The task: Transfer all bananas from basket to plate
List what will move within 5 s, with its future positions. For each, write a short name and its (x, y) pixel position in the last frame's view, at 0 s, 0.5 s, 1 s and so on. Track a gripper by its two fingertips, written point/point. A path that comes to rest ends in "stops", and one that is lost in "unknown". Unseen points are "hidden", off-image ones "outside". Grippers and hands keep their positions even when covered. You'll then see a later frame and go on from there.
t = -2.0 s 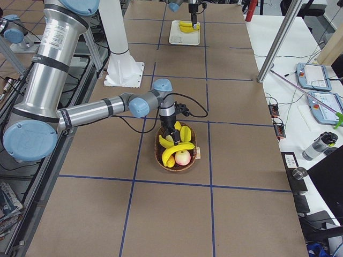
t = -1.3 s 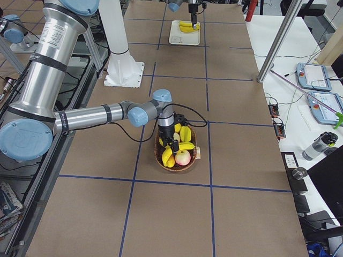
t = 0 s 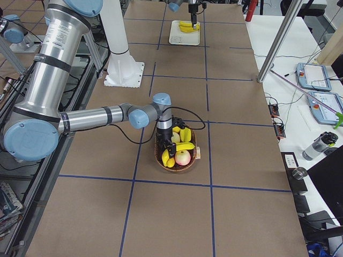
curved yellow banana: (176, 149) (176, 149) (180, 143) (187, 126) (193, 109) (197, 94) (193, 83) (189, 72) (187, 66) (187, 63) (186, 62)
robot's left gripper: (193, 28)/(195, 30) (193, 28)/(195, 30) (193, 28)/(195, 30) (194, 28)/(195, 30) (195, 32)/(196, 33) (194, 40)/(196, 40) (196, 43)/(198, 42) (199, 49)/(201, 49) (200, 53)/(202, 53) (198, 58)/(199, 59) (197, 60)/(198, 61)
robot's right gripper: (163, 150)/(171, 158) (164, 153)/(170, 157) (167, 150)/(172, 154) (170, 137)/(174, 142) (183, 116)/(186, 121) (187, 92)/(189, 97) (186, 78)/(187, 83) (181, 70)/(182, 74) (178, 67)/(180, 70) (178, 64)/(179, 67) (178, 63)/(179, 67)

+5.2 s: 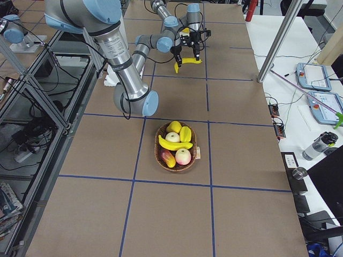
curved yellow banana: (186, 62) (186, 62) (186, 62) (186, 62) (185, 59) (185, 55) (186, 45) (186, 34) (187, 25) stops
robot's left gripper: (196, 61)/(198, 61) (196, 62)/(197, 62) (196, 63)/(196, 63) (195, 63)/(196, 63) (194, 60)/(195, 61) (194, 54)/(196, 55) (191, 42)/(192, 45) (191, 29)/(191, 33) (191, 23)/(191, 27) stops
robot's right gripper: (178, 63)/(179, 67) (178, 63)/(179, 67) (178, 63)/(180, 67) (177, 60)/(181, 67) (181, 59)/(184, 68) (184, 65)/(187, 74) (184, 71)/(187, 80) stops

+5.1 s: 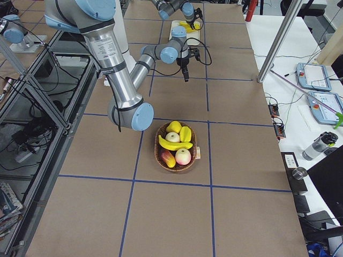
curved yellow banana: (188, 26) (188, 26) (187, 26) (186, 29) (184, 31) stops
robot's left gripper: (191, 24)/(192, 28) (190, 23)/(191, 27) (190, 20)/(192, 30) (191, 25)/(193, 34) (189, 31)/(190, 39) (187, 34)/(188, 41) stops
robot's right gripper: (184, 72)/(186, 81) (184, 72)/(186, 81) (184, 73)/(186, 82) (186, 73)/(189, 83) (189, 81)/(192, 90) (179, 101)/(184, 111) (170, 118)/(174, 130) (171, 122)/(171, 134) (170, 122)/(169, 134) (169, 124)/(168, 135) (169, 128)/(167, 139)

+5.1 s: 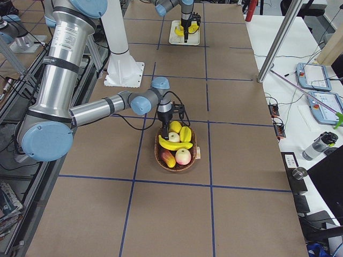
gently curved yellow banana: (174, 145) (174, 145) (174, 145) (174, 145) (174, 145) (173, 146) (173, 146) (173, 145) (173, 144) (178, 136) (187, 122)
robot's right gripper: (168, 129)/(167, 140) (165, 133)/(164, 143) (162, 136)/(162, 145) (162, 138)/(162, 145) (162, 139)/(162, 146) (161, 142)/(161, 148) (159, 143)/(159, 149) (160, 144)/(160, 148) (164, 144)/(163, 148) (171, 146)/(170, 149) (183, 131)/(182, 134)

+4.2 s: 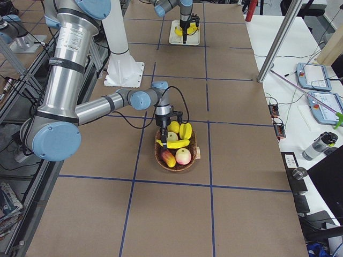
gently curved yellow banana: (174, 144) (183, 129) (191, 115) (195, 101) (192, 88) (189, 74) (188, 71) (187, 69) (185, 67) stops
robot's left gripper: (184, 36)/(184, 44) (184, 36)/(184, 44) (184, 37)/(183, 45) (183, 42)/(185, 48) (186, 48)/(189, 51) (190, 53)/(197, 53) (194, 58)/(203, 58) (195, 62)/(203, 62) (192, 63)/(200, 64) (192, 65)/(197, 66) (191, 66)/(196, 66)
robot's right gripper: (166, 145)/(166, 148) (176, 141)/(175, 144) (187, 121)/(186, 124) (186, 99)/(185, 103) (182, 81)/(181, 84) (180, 74)/(178, 77) (177, 70)/(176, 73) stops

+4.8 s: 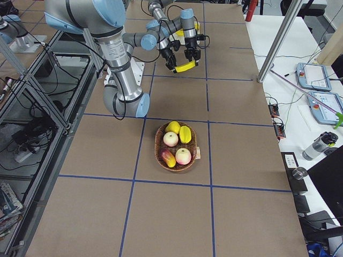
gently curved yellow banana: (185, 67) (185, 65) (185, 64) (185, 63) (185, 61) (186, 51) (188, 38) stops
robot's left gripper: (191, 66)/(197, 66) (192, 66)/(195, 66) (193, 62)/(196, 63) (194, 59)/(197, 59) (194, 59)/(197, 59) (195, 51)/(198, 51) (192, 37)/(194, 39) (191, 30)/(193, 32) (195, 33)/(197, 35) (196, 30)/(198, 33) (195, 21)/(198, 26)
robot's right gripper: (177, 70)/(176, 73) (177, 70)/(176, 73) (179, 66)/(177, 73) (179, 62)/(176, 70) (178, 59)/(175, 68) (182, 61)/(179, 70) (186, 71)/(185, 79) (186, 75)/(185, 83) (186, 75)/(185, 83) (185, 74)/(184, 83) (188, 77)/(188, 86)

